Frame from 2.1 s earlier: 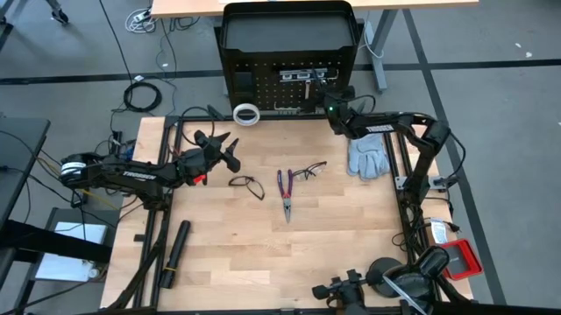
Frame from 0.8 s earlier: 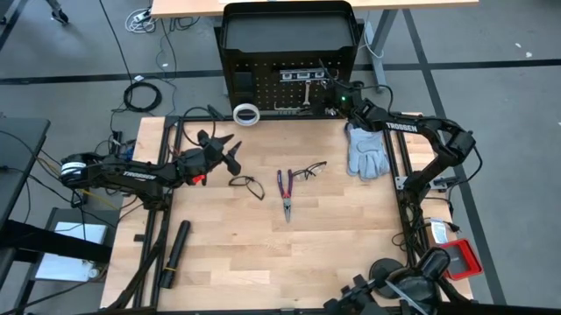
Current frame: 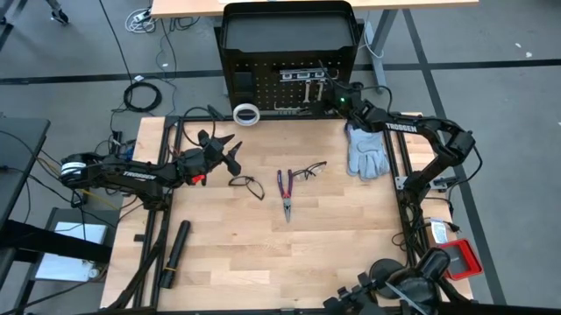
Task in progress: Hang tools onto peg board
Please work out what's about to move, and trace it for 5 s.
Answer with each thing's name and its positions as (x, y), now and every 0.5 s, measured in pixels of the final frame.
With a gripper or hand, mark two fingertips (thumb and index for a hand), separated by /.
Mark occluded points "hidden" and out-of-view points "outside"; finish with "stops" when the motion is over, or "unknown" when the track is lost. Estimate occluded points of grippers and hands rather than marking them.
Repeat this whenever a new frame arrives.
hand on the right: outside outside outside outside outside outside (323, 312)/(330, 305) (322, 310)/(330, 301) (320, 306)/(328, 296) (319, 303)/(327, 291) (321, 301)/(330, 290)
robot's right gripper: (321, 94)/(327, 91) (320, 93)/(327, 90) (305, 88)/(312, 84) (290, 93)/(298, 88) (293, 92)/(300, 89) (312, 92)/(319, 90) (312, 94)/(321, 92) (314, 89)/(326, 88) (314, 86)/(325, 86) (317, 86)/(323, 86) (320, 86)/(323, 86)

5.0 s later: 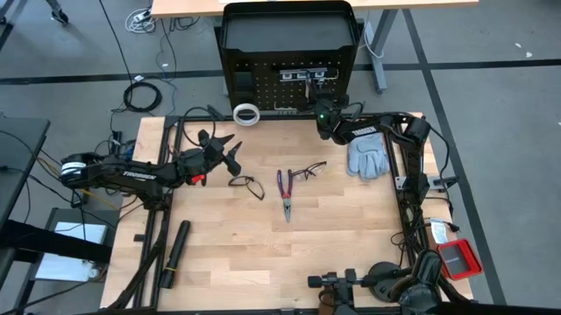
robot's right gripper: (320, 86)/(323, 86) (320, 87)/(323, 87) (319, 91)/(322, 90) (320, 94)/(323, 93) (320, 94)/(323, 94) (320, 89)/(323, 88) (320, 93)/(323, 92) (321, 93)/(324, 92) stops

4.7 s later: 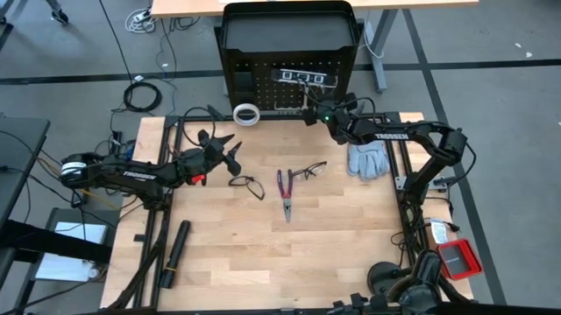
spirit level: (303, 77) (304, 79) (304, 79) (305, 79) (305, 79) (304, 79) (302, 85) (297, 108) stops
silver wrench: (323, 94) (323, 95) (323, 95) (323, 94) (323, 94) (323, 94) (323, 93) (323, 92) (323, 94) (316, 115) (296, 166)
hand on the left: outside outside outside outside (253, 296)/(256, 276) (257, 289)/(262, 269) (260, 284)/(266, 264) stops
robot's left gripper: (235, 135)/(242, 142) (235, 135)/(242, 142) (259, 121)/(265, 129) (285, 88)/(290, 102) (285, 78)/(290, 92) (285, 76)/(287, 84) (291, 74)/(293, 83) (288, 81)/(288, 82) stops
robot's right gripper: (321, 97)/(324, 96) (323, 96)/(325, 96) (322, 95)/(324, 94) (321, 95)/(323, 94) (320, 95)/(323, 94) (320, 94)/(322, 93) (320, 95)/(322, 94) (320, 94)/(322, 93) (318, 97)/(321, 95) (314, 122)/(315, 120) (313, 166)/(313, 164)

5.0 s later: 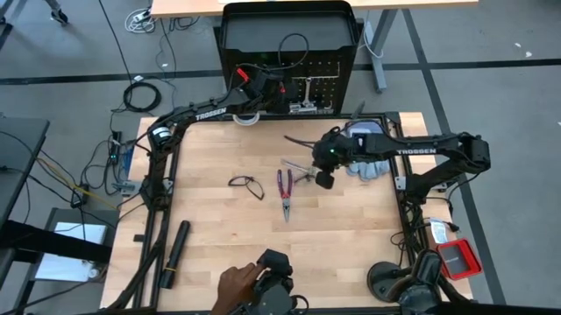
robot's right gripper: (313, 166)/(313, 164) (325, 143)/(327, 140) (333, 119)/(336, 117) (323, 108)/(325, 106) (328, 91)/(333, 88) (323, 90)/(330, 87) (333, 88)/(340, 86) (328, 84)/(335, 81) (332, 85)/(338, 83) (330, 83)/(336, 81) (312, 83)/(318, 81)

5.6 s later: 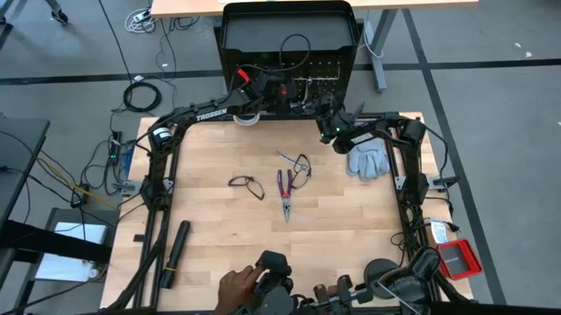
hand on the left: (257, 284)/(262, 267) (256, 284)/(262, 267) (256, 284)/(261, 267) (256, 285)/(261, 267) (256, 285)/(261, 267) (256, 285)/(261, 268) (256, 286)/(261, 268) (256, 286)/(261, 268) (255, 289)/(260, 270) (251, 302)/(256, 282) (247, 313)/(252, 296)
hand on the right: (321, 300)/(333, 287) (328, 303)/(340, 290) (334, 305)/(347, 293) (339, 307)/(354, 296) (342, 308)/(360, 298) (347, 309)/(367, 300) (357, 308)/(373, 297) (367, 307)/(379, 295) (373, 306)/(383, 294) stops
robot's left gripper: (285, 80)/(285, 80) (285, 81)/(285, 81) (285, 80)/(285, 80) (284, 80)/(284, 81) (284, 81)/(284, 82) (284, 81)/(284, 81) (284, 81)/(284, 81) (284, 81)/(284, 82) (284, 80)/(284, 82) (281, 77)/(283, 84) (280, 103)/(281, 107)
robot's right gripper: (308, 82)/(313, 80) (317, 87)/(322, 85) (319, 88)/(328, 85) (321, 88)/(328, 85) (314, 94)/(320, 90) (314, 97)/(319, 92) (318, 92)/(321, 85) (321, 88)/(322, 86) (322, 87)/(322, 86) (322, 85)/(322, 85) (324, 80)/(325, 80)

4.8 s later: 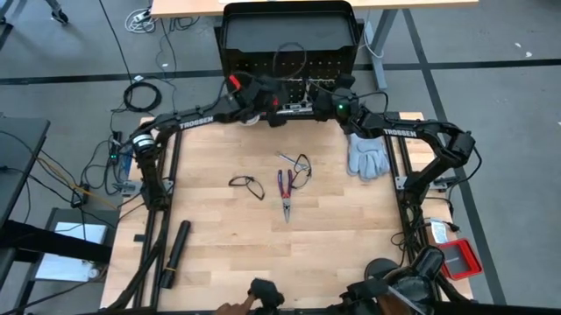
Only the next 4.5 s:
silver wrench: (307, 92) (309, 91) (307, 93) (305, 95) (302, 98) (309, 92) (309, 94) (308, 133) (308, 148) (308, 148)
hand on the right: (373, 305)/(384, 292) (372, 303)/(382, 290) (369, 301)/(379, 289) (367, 299)/(376, 288) (365, 297)/(373, 287) (372, 304)/(380, 293) (370, 301)/(379, 290) (368, 295)/(377, 284) (367, 291)/(377, 281) (367, 290)/(377, 280)
robot's left gripper: (280, 89)/(282, 95) (272, 115)/(274, 119) (267, 126)/(269, 130) (264, 126)/(267, 130) (264, 116)/(265, 119) (268, 119)/(269, 121) (273, 124)/(274, 126) stops

